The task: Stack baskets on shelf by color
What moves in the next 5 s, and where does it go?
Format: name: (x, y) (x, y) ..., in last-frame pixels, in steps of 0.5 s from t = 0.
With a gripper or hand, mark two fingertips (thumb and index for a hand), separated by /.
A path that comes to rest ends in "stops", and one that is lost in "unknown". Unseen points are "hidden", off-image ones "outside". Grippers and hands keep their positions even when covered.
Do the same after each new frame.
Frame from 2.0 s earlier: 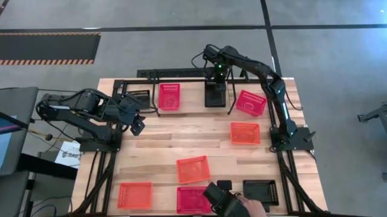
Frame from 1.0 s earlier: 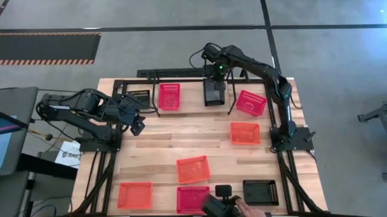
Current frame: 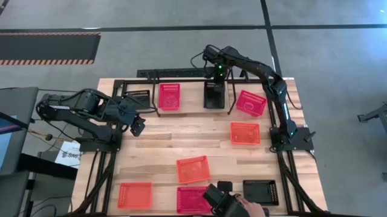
human hand: (235, 206)/(236, 195) (234, 204)/(236, 193) (233, 202)/(235, 191) (232, 201)/(235, 190) (232, 211)/(235, 204) outside outside outside outside outside outside
robot's left gripper: (140, 114)/(145, 120) (140, 114)/(145, 119) (140, 114)/(145, 119) (140, 114)/(145, 119) (140, 114)/(145, 119) (140, 114)/(145, 120) (140, 114)/(145, 120) (141, 110)/(146, 116) (153, 117)/(156, 123) (180, 147)/(180, 147) (190, 154)/(190, 154)
robot's right gripper: (216, 85)/(216, 83) (216, 84)/(216, 83) (215, 84)/(216, 83) (214, 83)/(214, 78) (212, 83)/(212, 82) (218, 97)/(218, 97) (221, 103)/(221, 103) (219, 103)/(219, 103) (211, 106)/(211, 106) (220, 112)/(220, 112) (224, 121)/(224, 121)

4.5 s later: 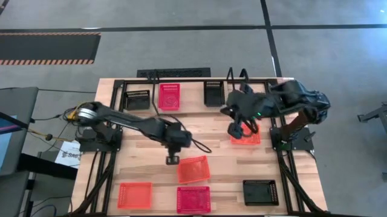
orange plastic basket: (193, 169) (193, 169) (193, 169) (193, 169) (193, 169) (193, 169) (201, 150) (201, 113) (197, 90) (192, 89) (191, 90)
robot's left gripper: (180, 147)/(180, 147) (190, 154)/(190, 154) (197, 154)/(198, 157) (191, 151)/(192, 158) (190, 153)/(190, 160) (190, 157)/(191, 162) (195, 146)/(195, 146) (189, 100)/(189, 100) (189, 87)/(189, 87) (181, 90)/(181, 90) (183, 92)/(183, 92)
robot's right gripper: (220, 112)/(220, 112) (224, 121)/(224, 121) (228, 122)/(228, 122) (229, 127)/(229, 126) (228, 127)/(228, 127) (228, 127)/(228, 127) (230, 127)/(230, 127) (237, 107)/(237, 107) (235, 112)/(236, 112) (236, 117)/(237, 117) (236, 116)/(236, 116)

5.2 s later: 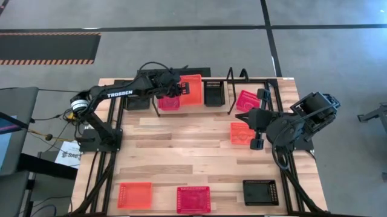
orange plastic basket: (190, 90) (190, 91) (191, 92) (192, 94) (194, 97) (196, 96) stops
robot's left gripper: (182, 91)/(182, 91) (181, 91)/(181, 91) (183, 93)/(183, 93) (183, 93)/(183, 93) (185, 98)/(185, 98) (186, 96)/(187, 96) (190, 91)/(193, 91) (165, 87)/(169, 89) (152, 112)/(155, 116) (156, 119)/(159, 123) (158, 118)/(161, 122)
robot's right gripper: (236, 117)/(236, 116) (235, 117)/(235, 117) (235, 117)/(235, 117) (236, 117)/(236, 117) (236, 117)/(236, 117) (236, 117)/(236, 117) (237, 117)/(237, 117) (236, 121)/(236, 121) (231, 135)/(231, 135) (240, 140)/(240, 140) (235, 146)/(235, 146)

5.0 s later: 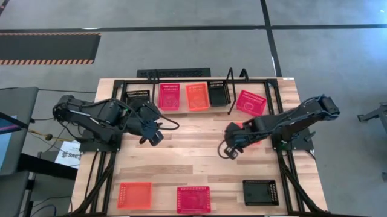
orange plastic basket: (245, 133) (245, 133) (245, 133) (242, 133) (230, 130) (218, 128) (209, 101) (201, 92) (198, 92) stops
robot's right gripper: (232, 146)/(232, 146) (242, 148)/(243, 148) (253, 140)/(257, 138) (255, 141)/(262, 139) (256, 142)/(258, 142) (234, 125)/(234, 125) (218, 84)/(218, 84) (206, 80)/(206, 80) (203, 82)/(203, 82) stops

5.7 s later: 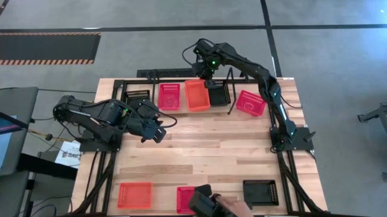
human hand: (218, 207)/(216, 197) (216, 210)/(215, 201) (214, 213)/(213, 205) (212, 214)/(212, 207) (216, 214)/(218, 206) outside outside outside outside outside outside
robot's right gripper: (199, 80)/(199, 78) (196, 76)/(196, 76) (194, 79)/(194, 79) (192, 82)/(192, 82) (193, 79)/(193, 79) (191, 83)/(191, 83) (201, 112)/(201, 112) (194, 111)/(194, 111) (190, 109)/(190, 109) (190, 106)/(190, 106) (190, 106)/(190, 106)

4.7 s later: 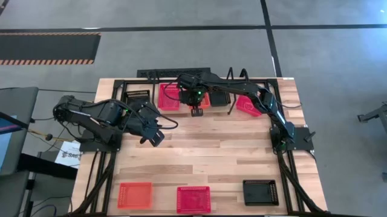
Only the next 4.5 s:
robot's left gripper: (158, 121)/(161, 125) (158, 121)/(161, 125) (158, 121)/(161, 125) (158, 121)/(161, 125) (158, 121)/(161, 125) (154, 116)/(158, 120) (154, 115)/(157, 119) (155, 112)/(158, 116) (156, 112)/(158, 117) (157, 115)/(160, 120)
robot's right gripper: (190, 106)/(190, 106) (189, 106)/(189, 106) (190, 102)/(190, 102) (191, 105)/(191, 105) (186, 104)/(186, 104) (207, 95)/(207, 95) (235, 81)/(235, 81) (253, 114)/(253, 114) (249, 166)/(250, 165) (262, 180)/(264, 176)

